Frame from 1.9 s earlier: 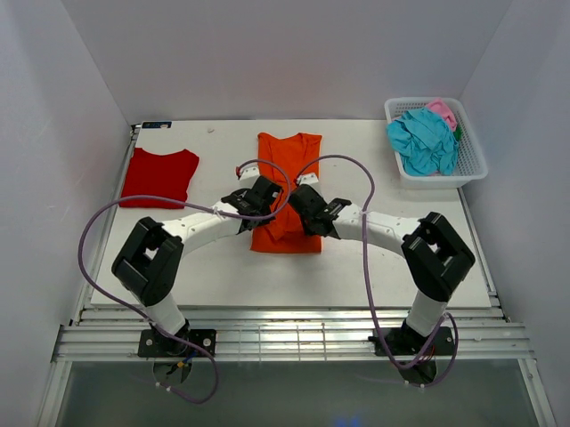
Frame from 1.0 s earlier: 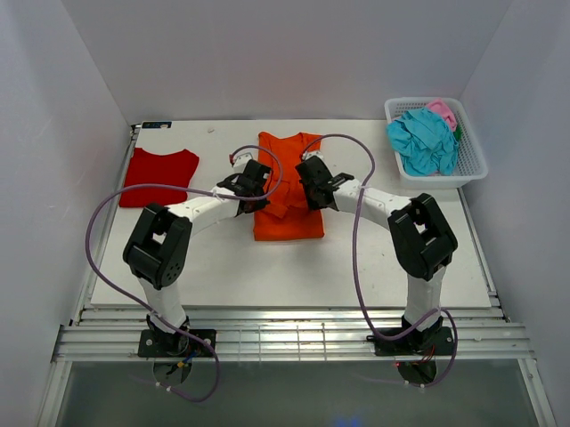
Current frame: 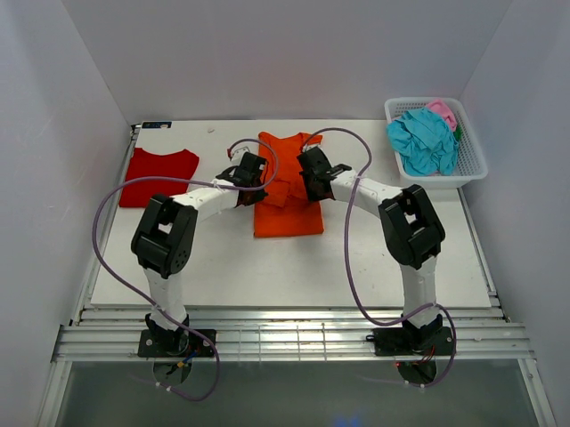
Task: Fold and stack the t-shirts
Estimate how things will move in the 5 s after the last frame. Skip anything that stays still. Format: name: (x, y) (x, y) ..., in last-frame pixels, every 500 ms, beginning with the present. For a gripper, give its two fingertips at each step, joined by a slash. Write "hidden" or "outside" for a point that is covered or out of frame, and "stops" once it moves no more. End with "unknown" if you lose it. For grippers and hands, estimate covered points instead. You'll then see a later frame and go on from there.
robot's left gripper: (258, 197)/(258, 197) (251, 177)/(269, 171) (274, 198)/(274, 198) (280, 217)/(280, 217) (278, 224)/(278, 224) (277, 227)/(277, 227) (273, 231)/(273, 231) (270, 232)/(270, 232) (276, 193)/(276, 193) (265, 197)/(265, 197) (264, 192)/(264, 192)
robot's right gripper: (317, 195)/(317, 195) (312, 176)/(319, 174) (316, 179)/(316, 179) (297, 202)/(297, 202) (293, 210)/(293, 209) (286, 202)/(286, 202) (279, 180)/(280, 180) (291, 175)/(292, 175) (297, 185)/(297, 185) (297, 189)/(297, 189) (298, 196)/(298, 196)

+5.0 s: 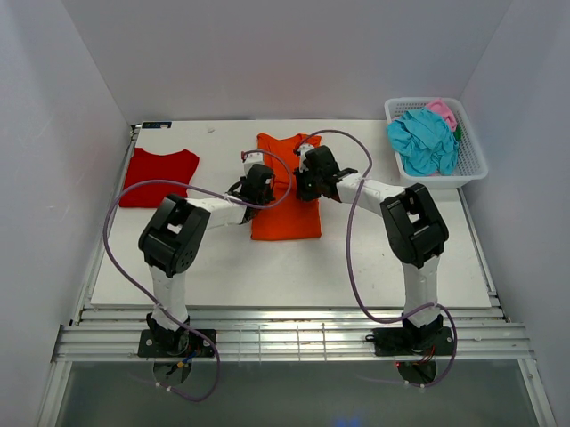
orange t-shirt: (287, 189) (286, 186) (287, 182) (287, 181) (287, 181) (287, 181) (287, 181) (287, 181) (287, 181) (284, 195) (287, 220)
robot's left gripper: (264, 191)/(264, 191) (262, 189)/(262, 189) (261, 186)/(261, 186) (253, 175)/(262, 173) (234, 209)/(258, 203) (233, 229)/(257, 224) (239, 223)/(264, 218) (243, 224)/(263, 219) (252, 224)/(256, 223) (258, 237)/(258, 237) (257, 267)/(257, 267)
robot's right gripper: (298, 196)/(298, 196) (304, 190)/(304, 190) (312, 187)/(312, 187) (313, 183)/(316, 182) (304, 199)/(315, 195) (309, 231)/(324, 226) (308, 228)/(323, 223) (307, 228)/(321, 224) (313, 226)/(315, 225) (317, 236)/(319, 236) (319, 269)/(320, 269)

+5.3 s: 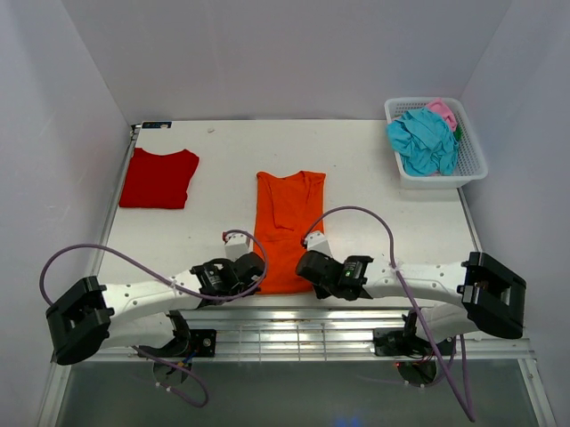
orange t-shirt: (289, 235) (289, 227) (290, 217) (291, 211) (291, 209) (291, 207) (291, 205) stops
robot's left gripper: (254, 282)/(254, 282) (255, 261)/(255, 261) (260, 236)/(260, 236) (260, 220)/(260, 220) (258, 201)/(258, 201) (264, 192)/(264, 192) (263, 187)/(263, 187) (252, 167)/(277, 163) (276, 181)/(276, 181) (282, 202)/(282, 202) (281, 208)/(281, 208)
robot's right gripper: (319, 284)/(320, 283) (316, 264)/(317, 264) (319, 232)/(321, 231) (322, 215)/(324, 214) (321, 197)/(323, 196) (323, 192)/(324, 191) (320, 189)/(322, 188) (318, 170)/(328, 168) (317, 157)/(317, 156) (301, 181)/(301, 181) (298, 183)/(299, 183)

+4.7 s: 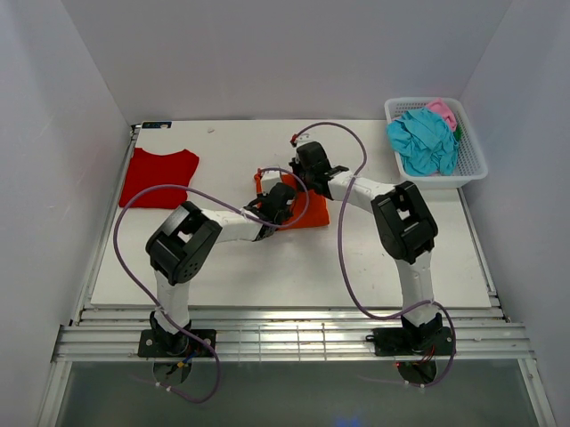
robot's left gripper: (282, 206)/(282, 206) (281, 209)/(281, 209) (284, 201)/(284, 201) (281, 169)/(281, 169) (265, 179)/(265, 179) (258, 179)/(258, 179) (259, 171)/(259, 171) (239, 172)/(266, 166) (246, 202)/(270, 195) (252, 208)/(273, 198) (259, 207)/(278, 197)
robot's right gripper: (299, 182)/(299, 182) (297, 179)/(298, 179) (297, 170)/(298, 170) (303, 147)/(305, 147) (306, 171)/(308, 171) (311, 177)/(313, 177) (313, 172)/(315, 172) (325, 164)/(334, 162) (339, 187)/(350, 184) (347, 185)/(360, 182) (346, 192)/(359, 189)

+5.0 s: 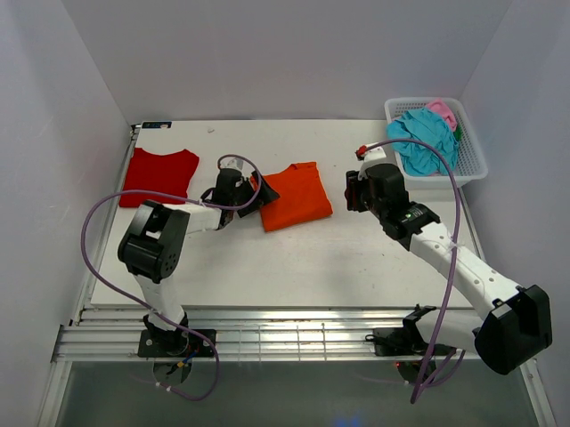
orange t-shirt: (293, 197) (295, 197) (299, 195) (301, 193) (301, 193) (301, 193) (301, 193) (302, 192) (297, 193) (272, 195) (247, 197)
robot's left gripper: (260, 207)/(279, 197) (267, 204)/(286, 195) (274, 203)/(282, 198) (276, 199)/(292, 191) (276, 199)/(292, 191) (276, 198)/(292, 191) (279, 196)/(296, 189) (288, 196)/(290, 195) (282, 196)/(282, 196) (244, 201)/(244, 201) (225, 194)/(225, 194)
robot's right gripper: (346, 192)/(359, 189) (345, 196)/(357, 194) (345, 198)/(357, 196) (342, 201)/(352, 199) (325, 188)/(325, 188) (312, 190)/(313, 190) (311, 189)/(311, 189) (310, 189)/(311, 189) (312, 192)/(314, 191) (329, 183)/(332, 182) (337, 194)/(340, 193)

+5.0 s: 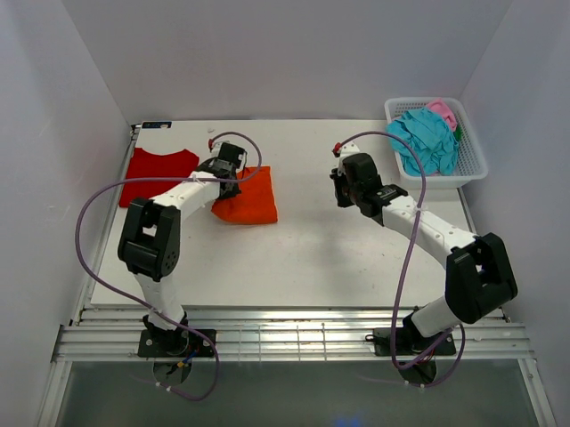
orange t-shirt: (247, 197) (215, 184) (200, 180) (181, 180) (171, 175) (166, 171) (162, 165) (159, 166) (160, 172) stops
robot's left gripper: (225, 194)/(225, 194) (198, 174)/(198, 174) (183, 166)/(183, 166) (159, 171)/(159, 171) (154, 161)/(154, 161) (154, 156)/(154, 156) (153, 147)/(153, 147) (144, 151)/(144, 151) (144, 159)/(144, 159) (139, 171)/(139, 171) (131, 176)/(131, 176)
robot's right gripper: (337, 194)/(340, 193) (338, 195)/(341, 195) (339, 200)/(342, 199) (339, 201)/(342, 200) (338, 204)/(342, 203) (338, 204)/(341, 203) (337, 205)/(340, 204) (337, 205)/(340, 204) (336, 207)/(340, 206) stops

